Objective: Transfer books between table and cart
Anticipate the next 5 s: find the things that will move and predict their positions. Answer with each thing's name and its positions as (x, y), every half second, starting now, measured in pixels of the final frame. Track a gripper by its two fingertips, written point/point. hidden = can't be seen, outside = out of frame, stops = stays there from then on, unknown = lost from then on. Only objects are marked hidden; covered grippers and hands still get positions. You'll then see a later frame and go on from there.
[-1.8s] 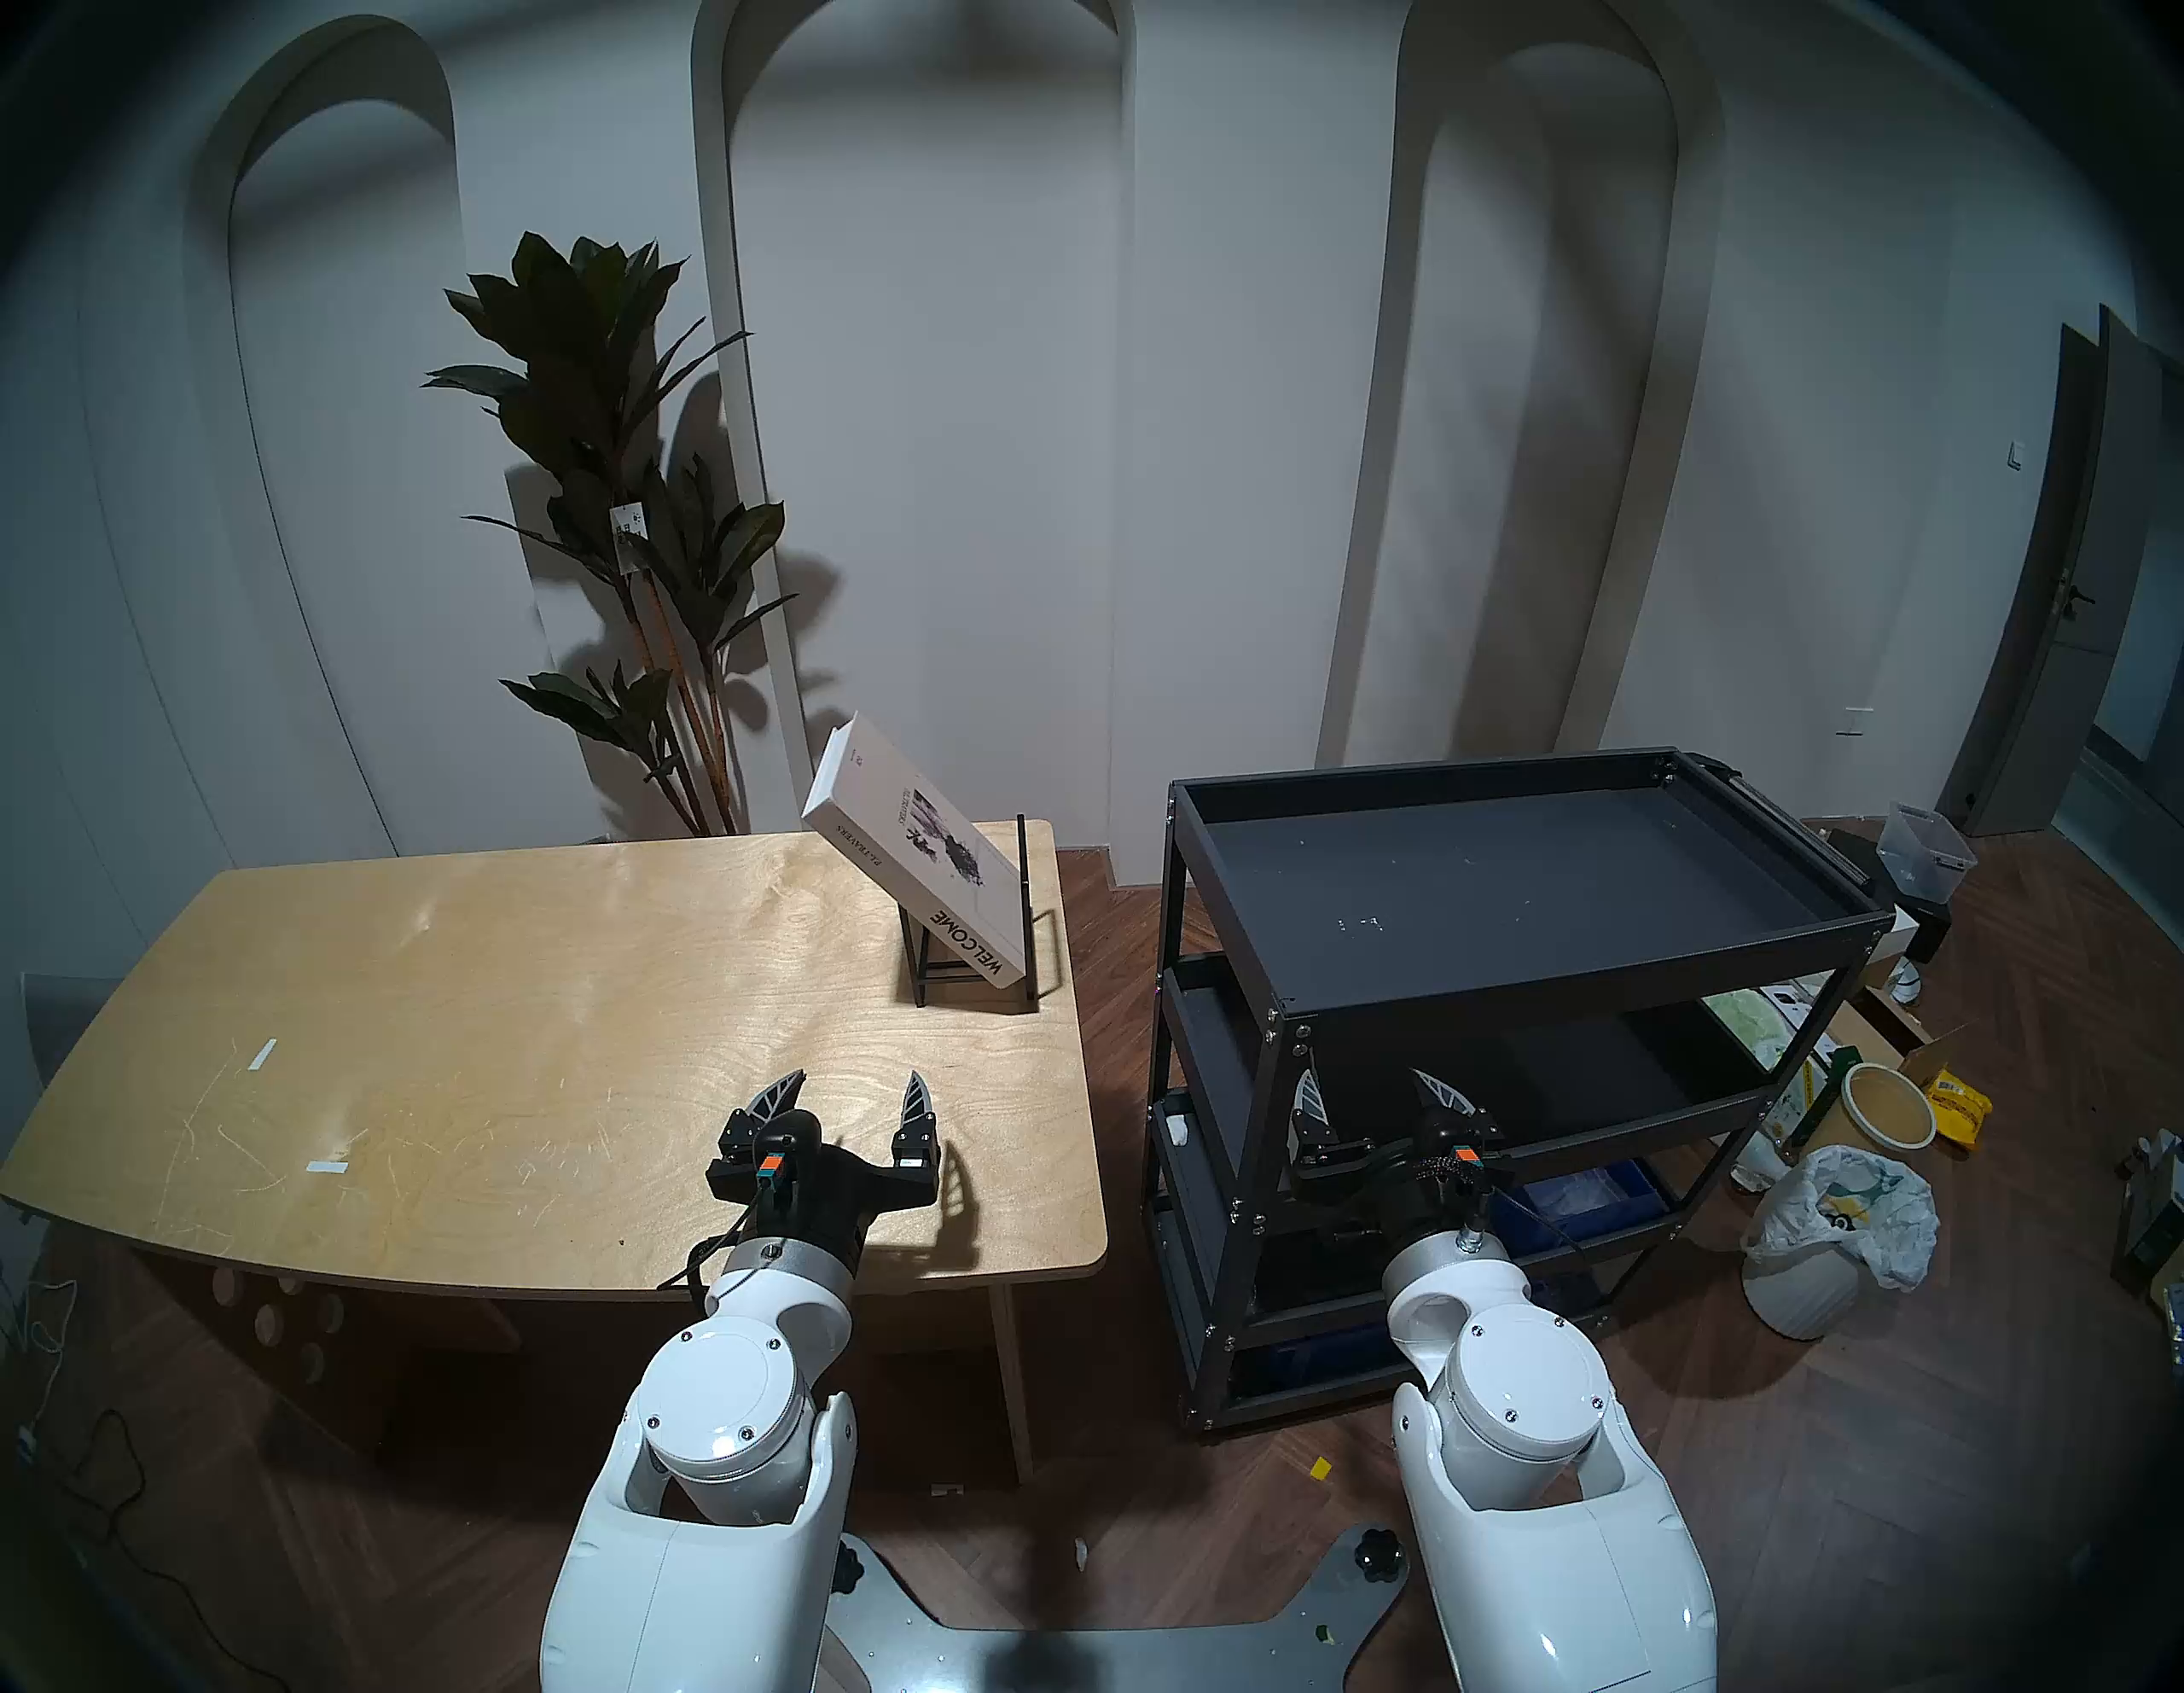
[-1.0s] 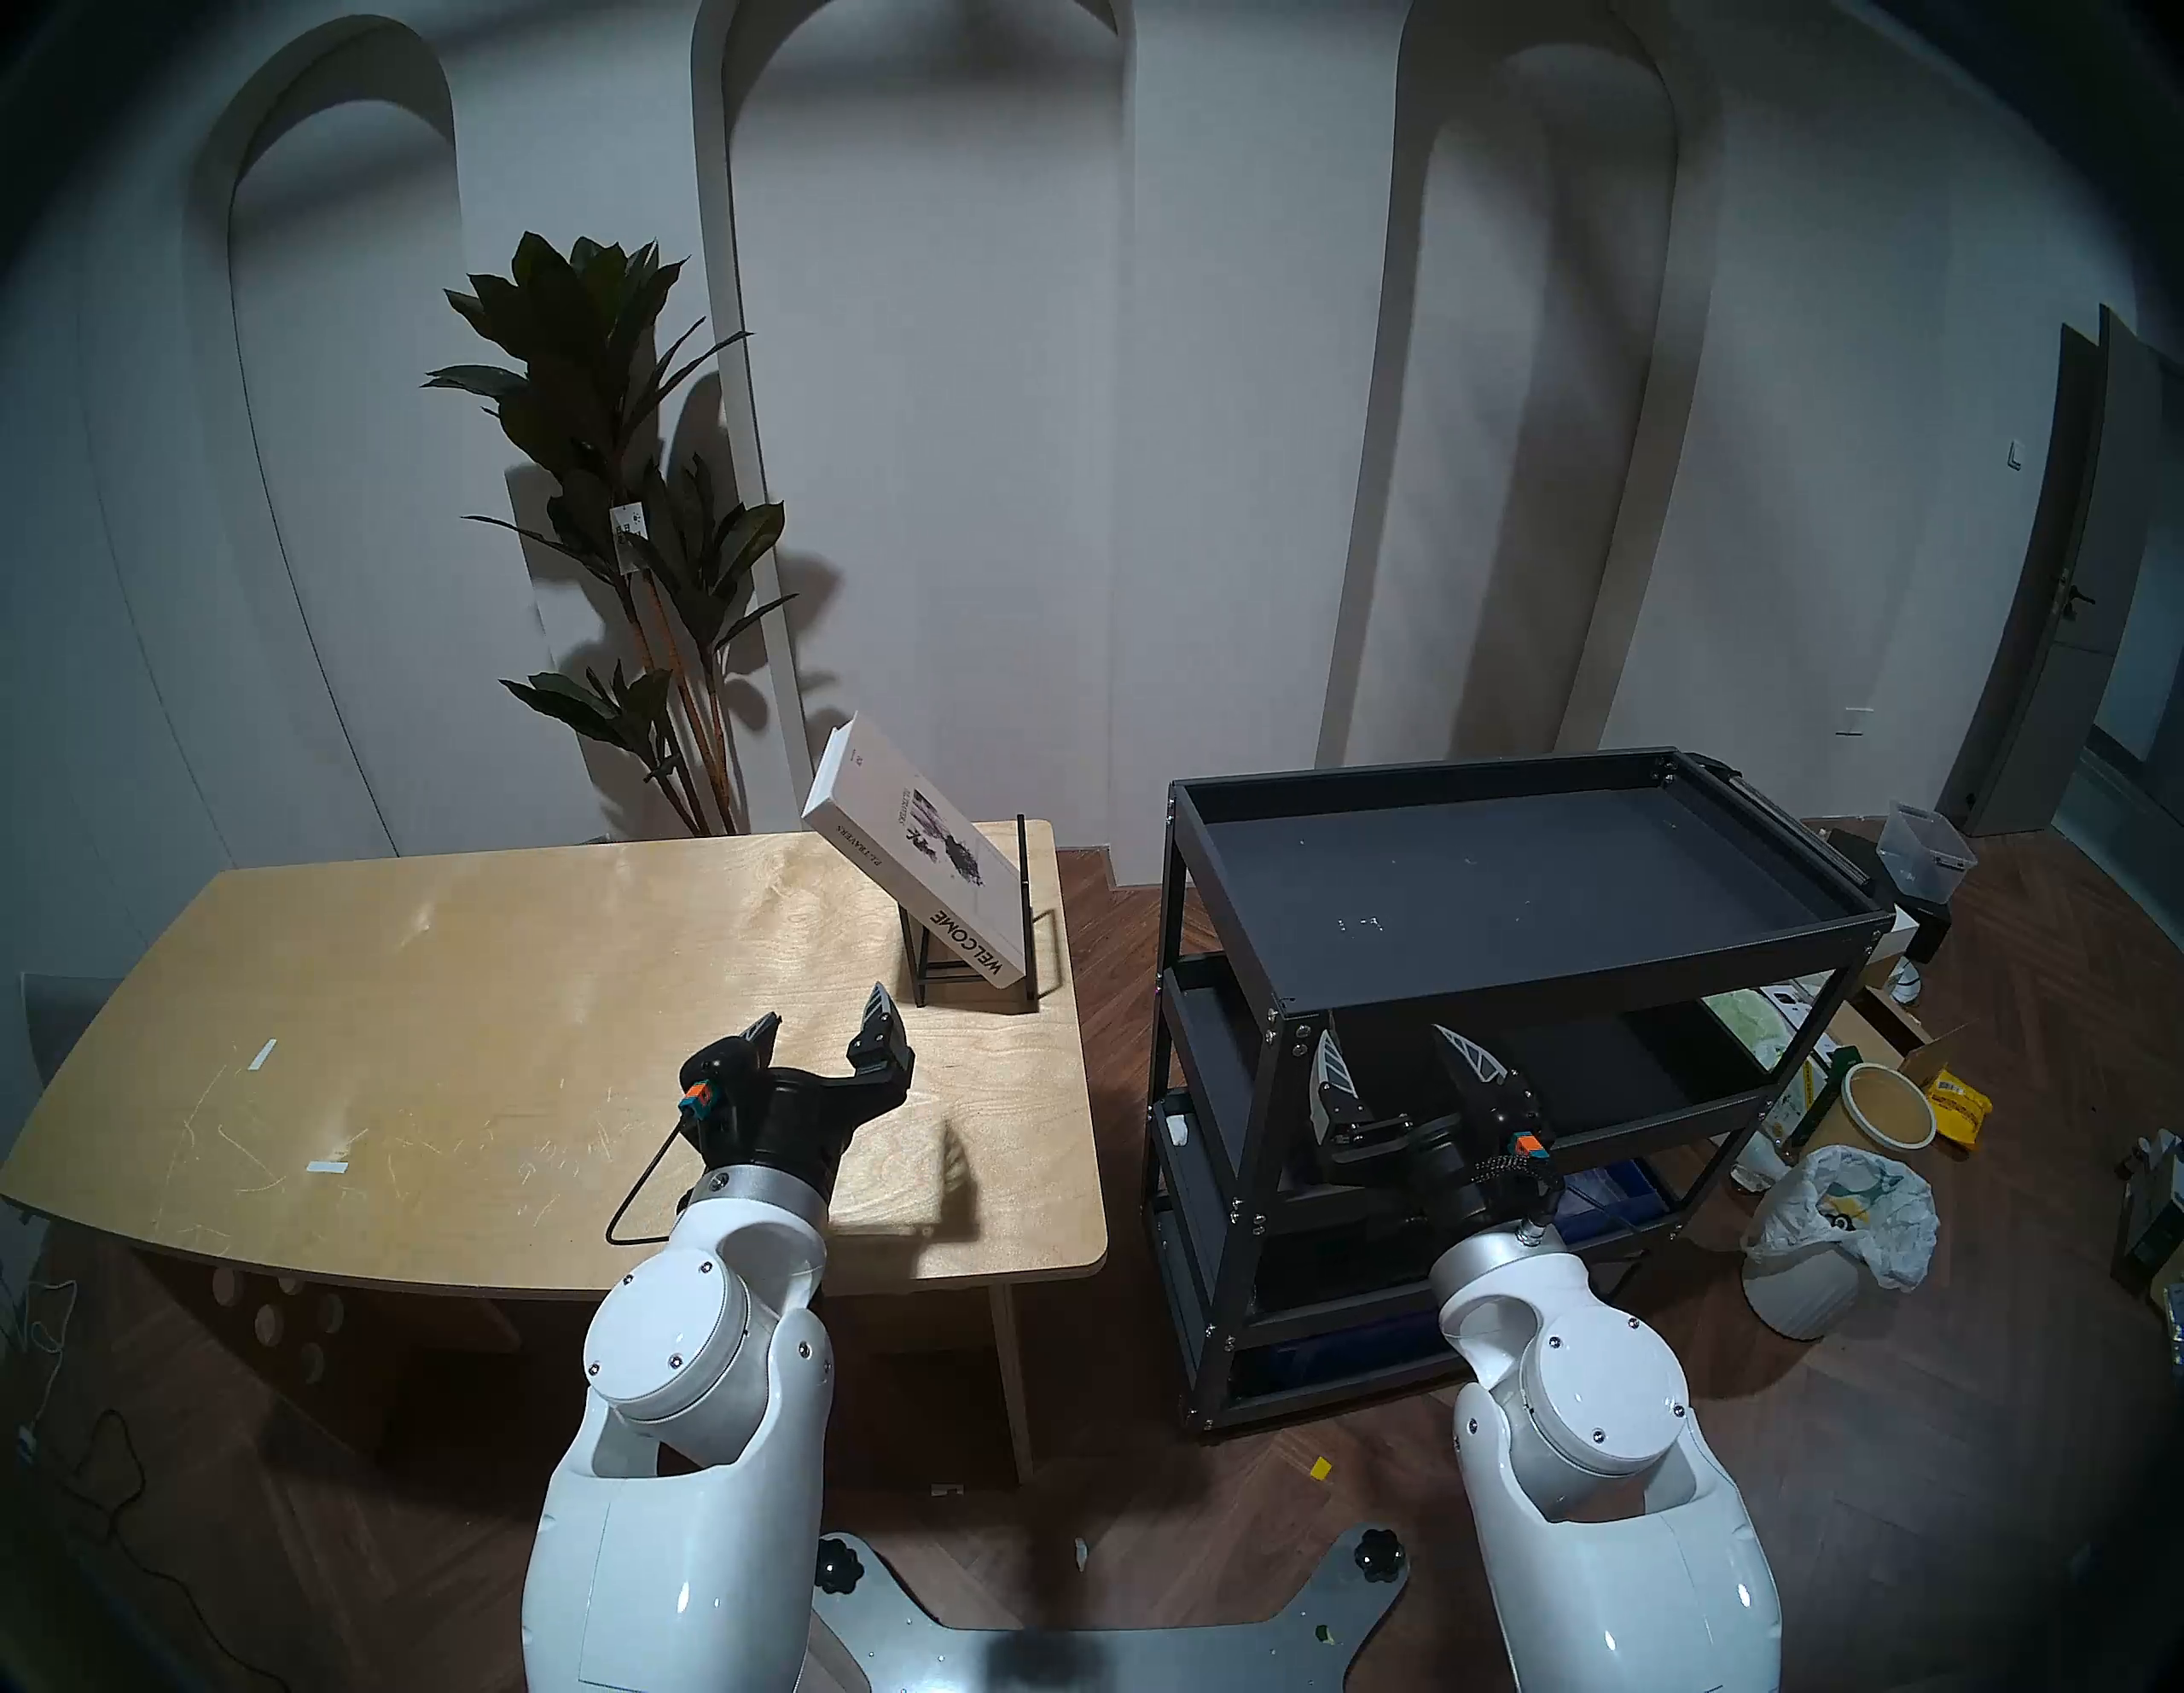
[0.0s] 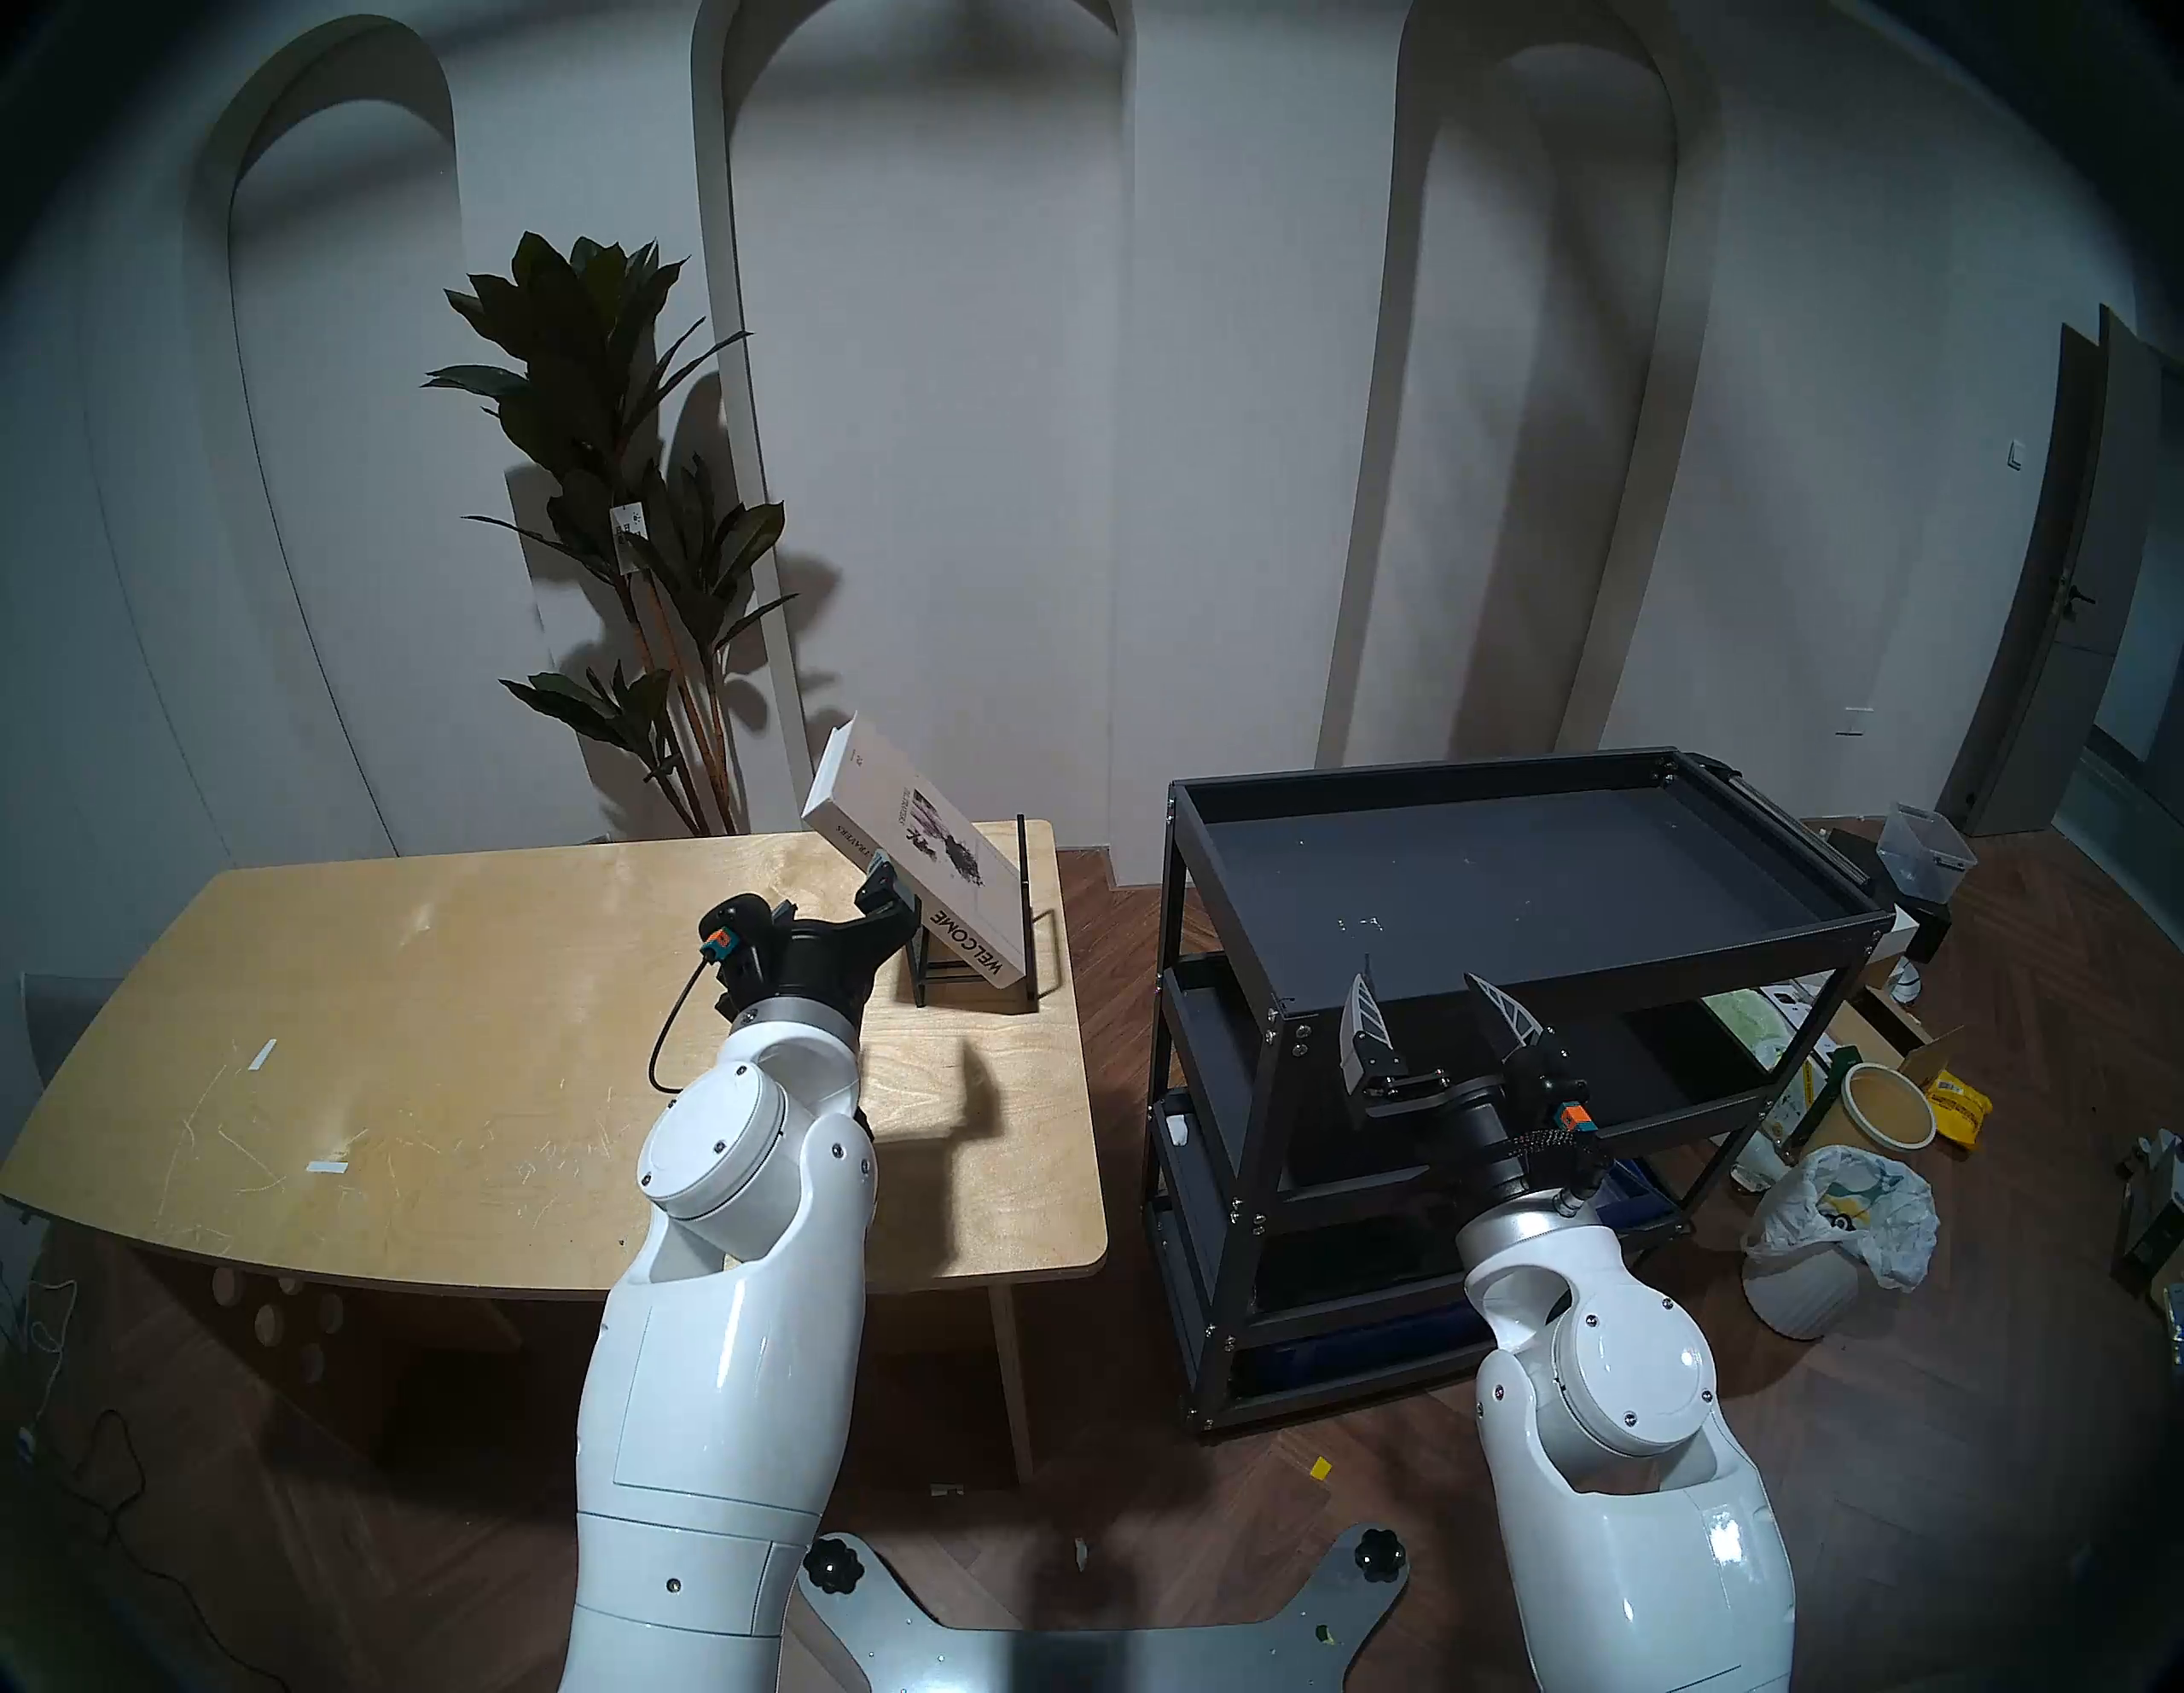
white book: (918, 853) (918, 853) (918, 853) (918, 853) (916, 851) (914, 849) (911, 846) (908, 791) (872, 743) stops
robot's left gripper: (782, 907)/(868, 861) (785, 896)/(862, 845) (810, 856)/(885, 806) (786, 829)/(861, 778) (784, 824)/(859, 775) (801, 812)/(852, 780) (816, 793)/(840, 777) (821, 745)/(846, 728) (781, 674)/(811, 657) (755, 671)/(788, 653) (794, 664)/(829, 647)
robot's right gripper: (1450, 973)/(1347, 976) (1448, 971)/(1346, 974) (1440, 974)/(1337, 980) (1439, 976)/(1337, 981) (1438, 974)/(1336, 976) (1440, 973)/(1338, 974) (1441, 975)/(1339, 974) (1425, 969)/(1323, 975) (1306, 902)/(1196, 950) (1166, 936)/(1072, 996) (1085, 878)/(986, 933)

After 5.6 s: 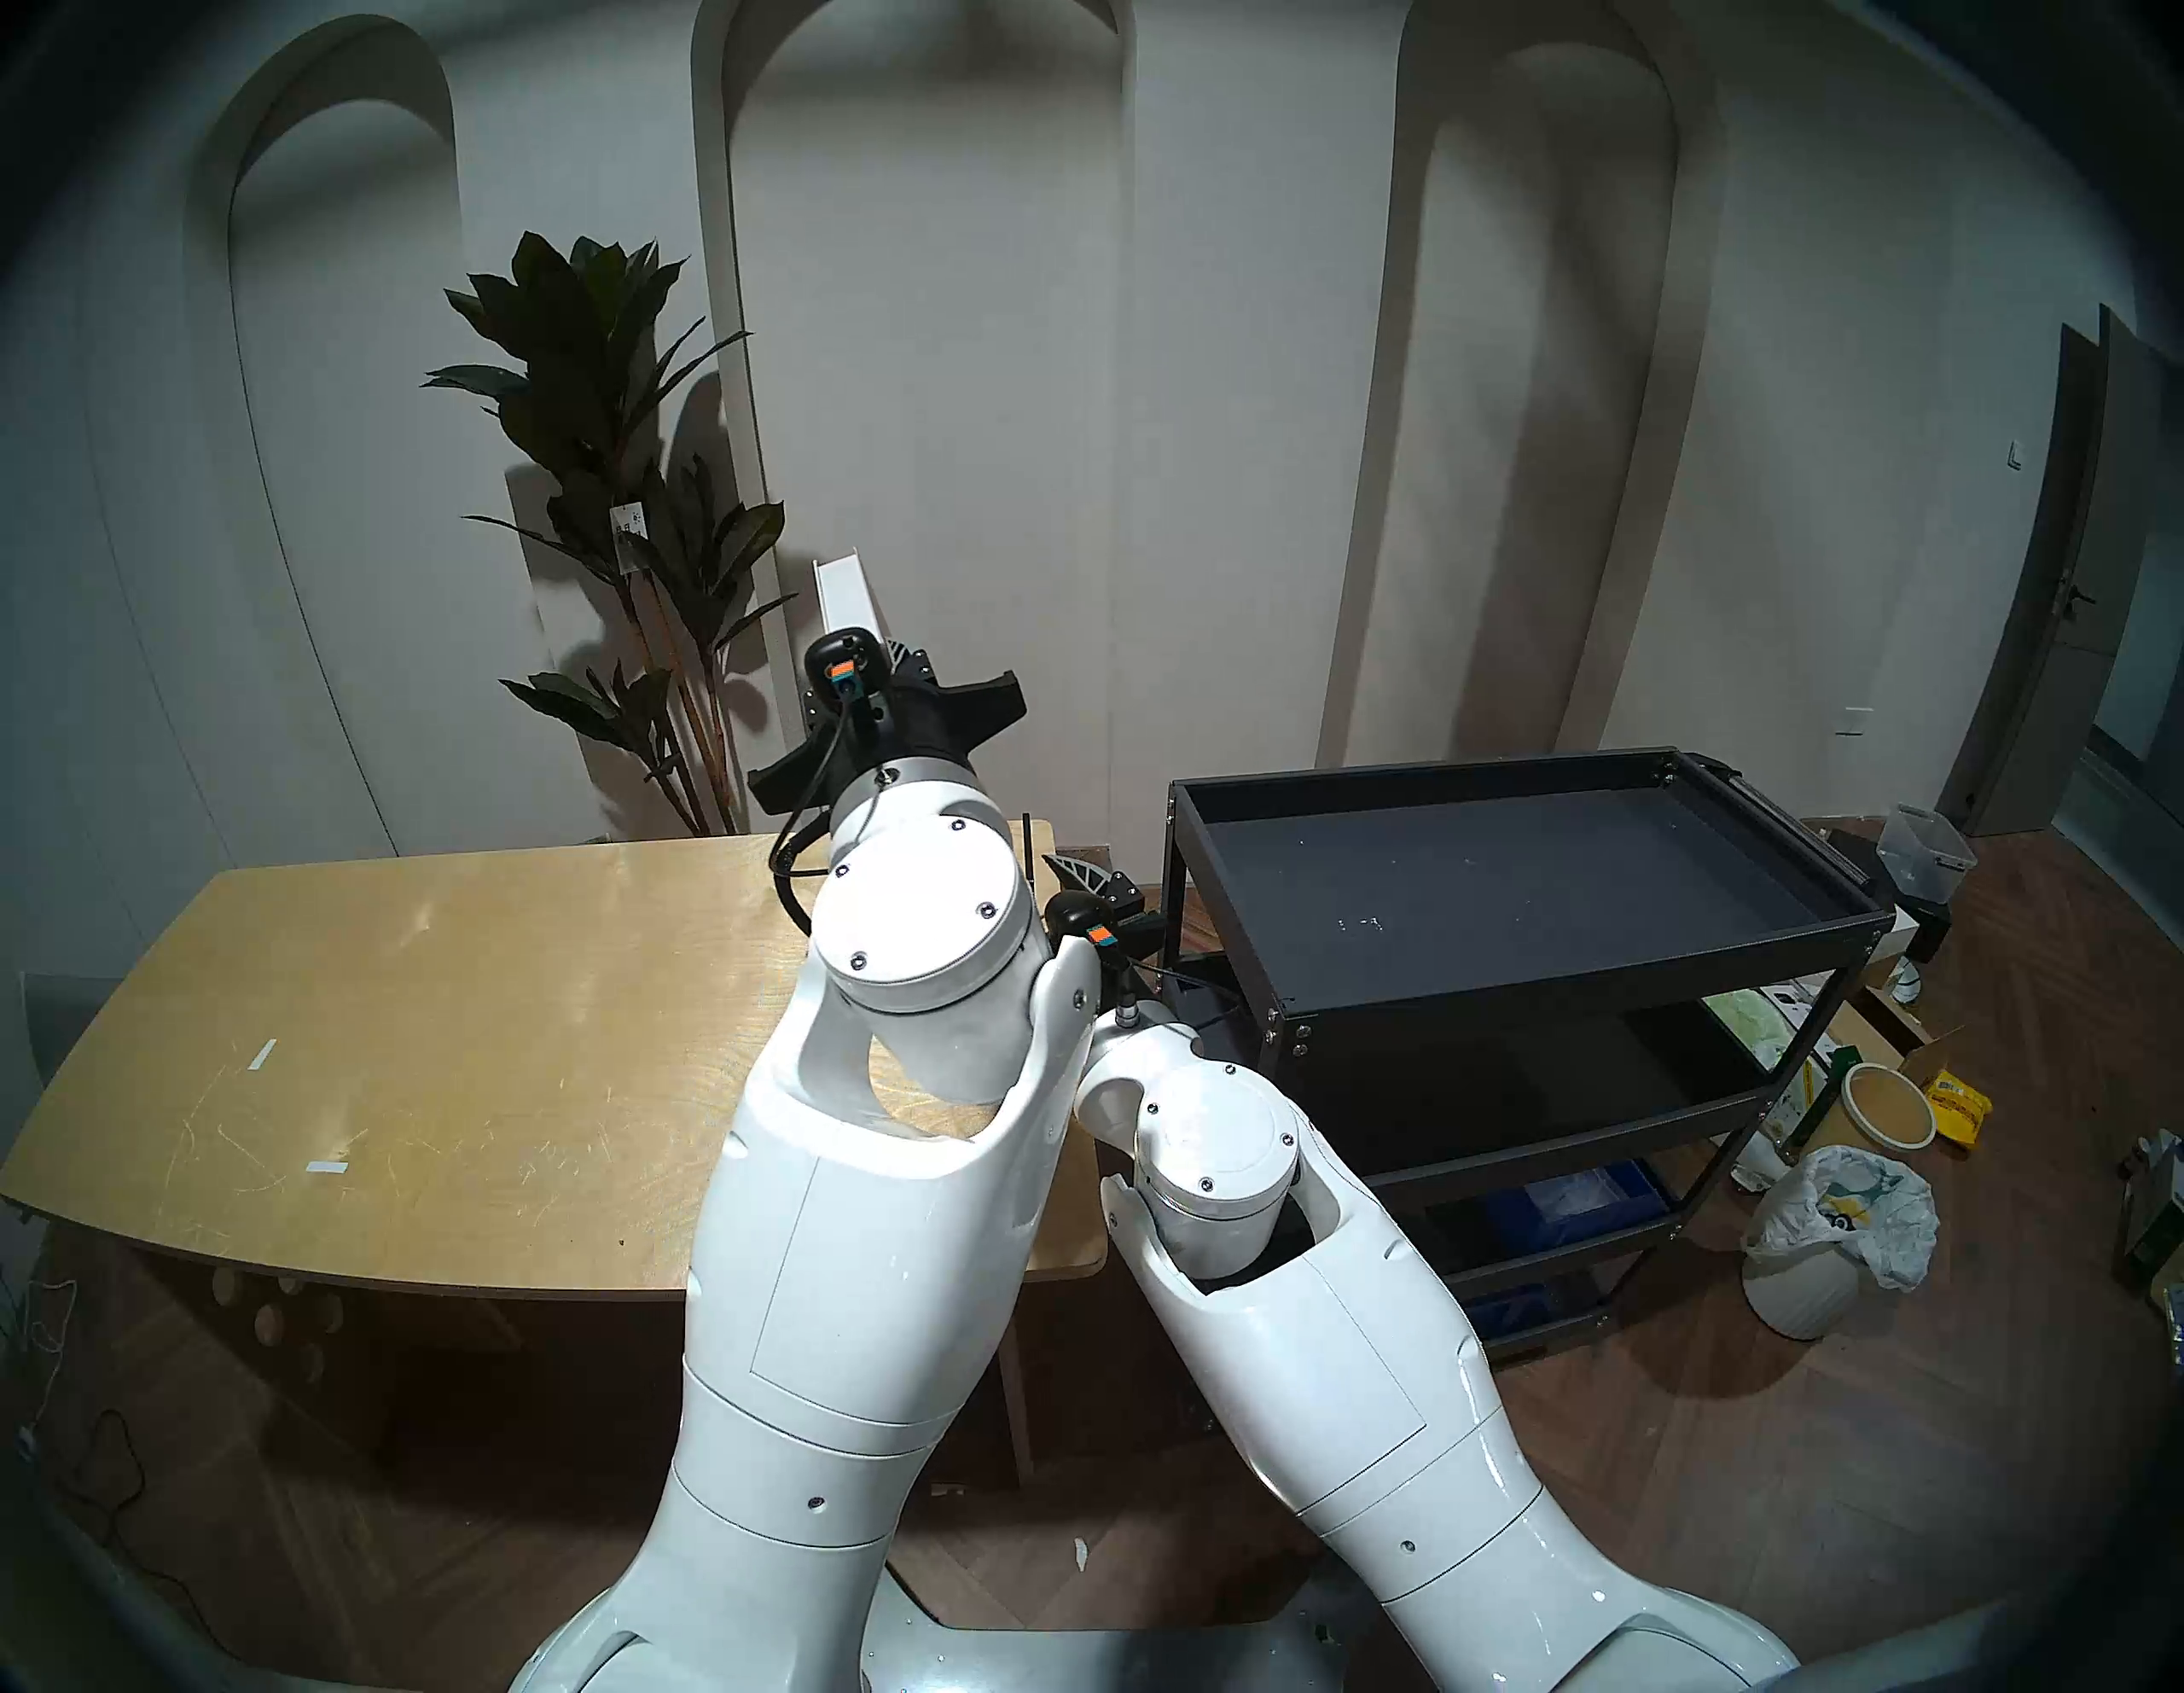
white book: (901, 737) (921, 741) (921, 747) (919, 752) (926, 761) (949, 760) (986, 742) (1084, 688) (1218, 611) (1321, 703) (1334, 765)
robot's left gripper: (830, 660)/(868, 645) (858, 652)/(896, 638) (863, 656)/(900, 642) (862, 659)/(900, 646) (864, 672)/(902, 659) (894, 669)/(932, 657) (908, 664)/(947, 652) (930, 588)/(1070, 544) (736, 493)/(881, 429) (685, 618)/(808, 582) (721, 687)/(834, 667)
robot's right gripper: (1031, 863)/(930, 900) (1018, 858)/(919, 896) (1005, 818)/(904, 857) (1000, 804)/(897, 841) (1005, 792)/(901, 824) (1005, 791)/(915, 817) (979, 798)/(938, 809) (1009, 752)/(975, 758) (1200, 673)/(1167, 672) (1347, 700)/(1319, 695) (1337, 780)/(1313, 774)

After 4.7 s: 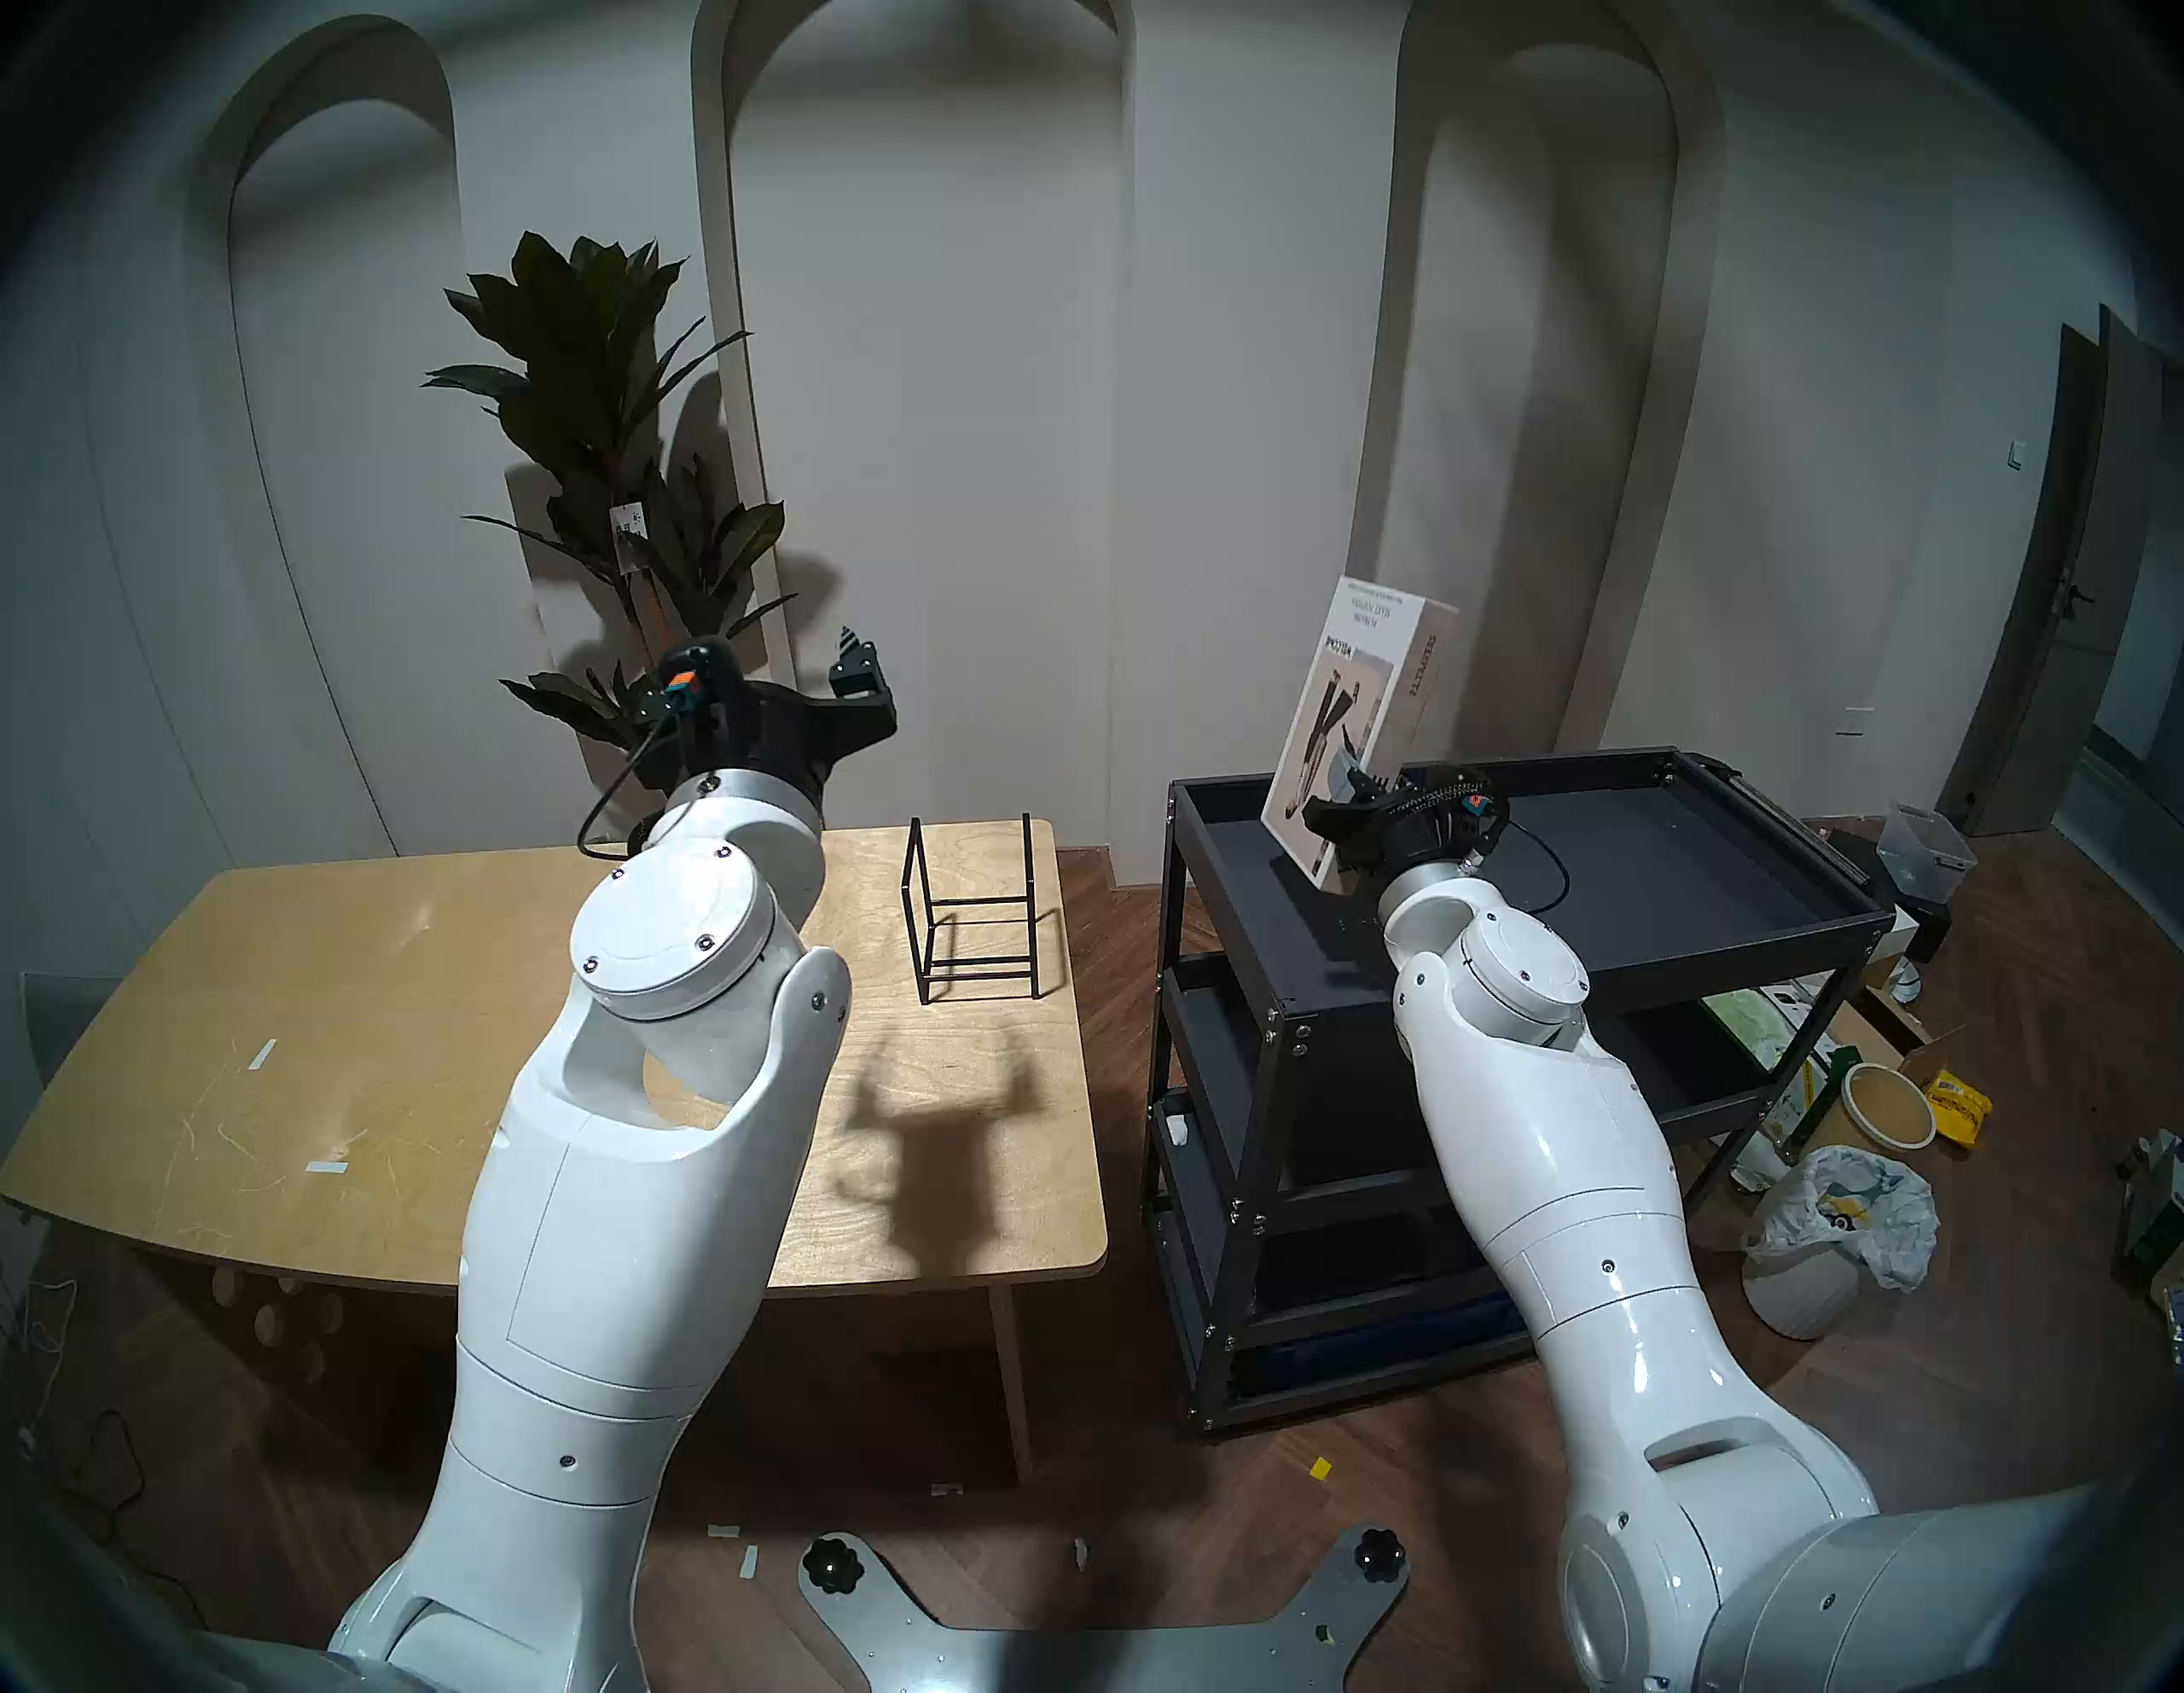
white book: (1355, 734) (1329, 765) (1312, 765) (1310, 784) stops
robot's left gripper: (708, 654)/(827, 626) (718, 697)/(828, 679) (722, 711)/(828, 692) (721, 715)/(828, 697) (745, 723)/(852, 706) stops
robot's right gripper: (1350, 752)/(1324, 745) (1326, 779)/(1301, 775) (1314, 781)/(1289, 779) (1312, 813)/(1288, 816) (1327, 849)/(1304, 851) (1322, 843)/(1299, 845) (1320, 843)/(1297, 844) (1329, 860)/(1283, 864) (1359, 860)/(1287, 863) (1378, 828)/(1303, 829) (1394, 794)/(1317, 794)

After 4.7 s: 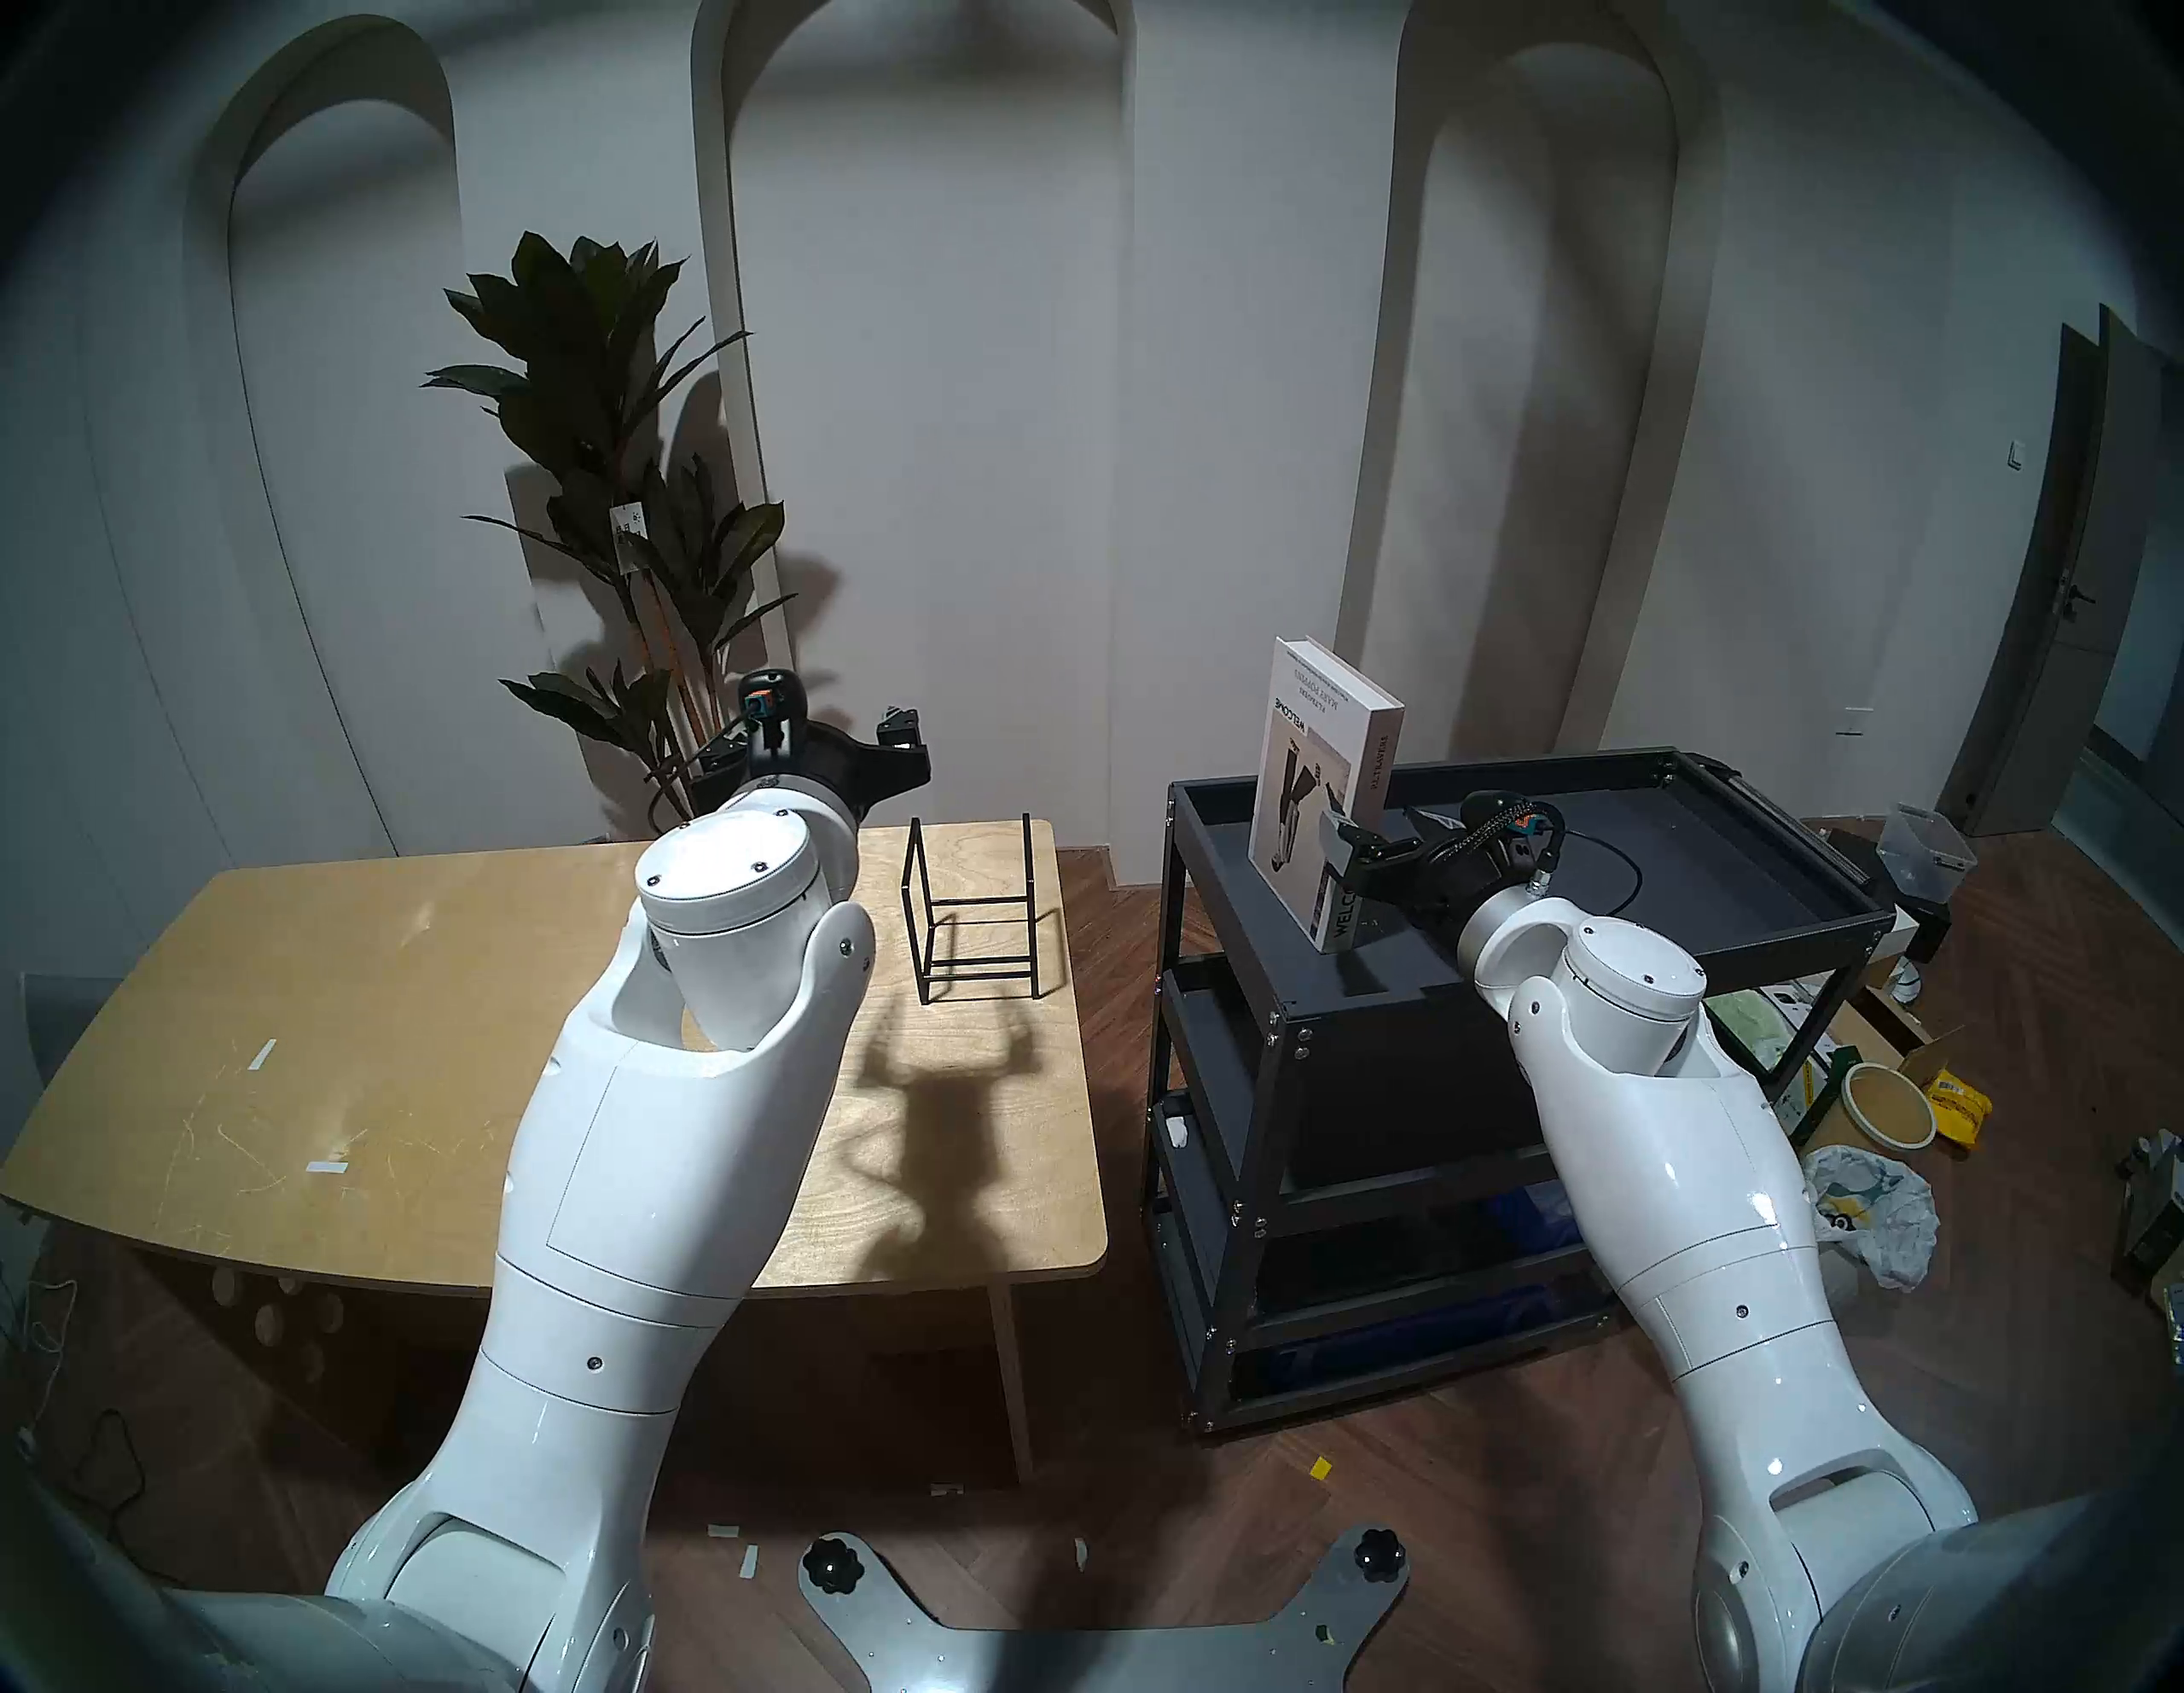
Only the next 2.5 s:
robot's left gripper: (769, 724)/(876, 709) (751, 726)/(858, 712) (738, 750)/(844, 735) (669, 760)/(785, 749) (642, 767)/(759, 760) (640, 760)/(758, 754)
robot's right gripper: (1386, 812)/(1310, 812) (1413, 772)/(1334, 772) (1419, 743)/(1338, 744) (1385, 766)/(1293, 765) (1365, 790)/(1258, 787) (1367, 783)/(1257, 776)

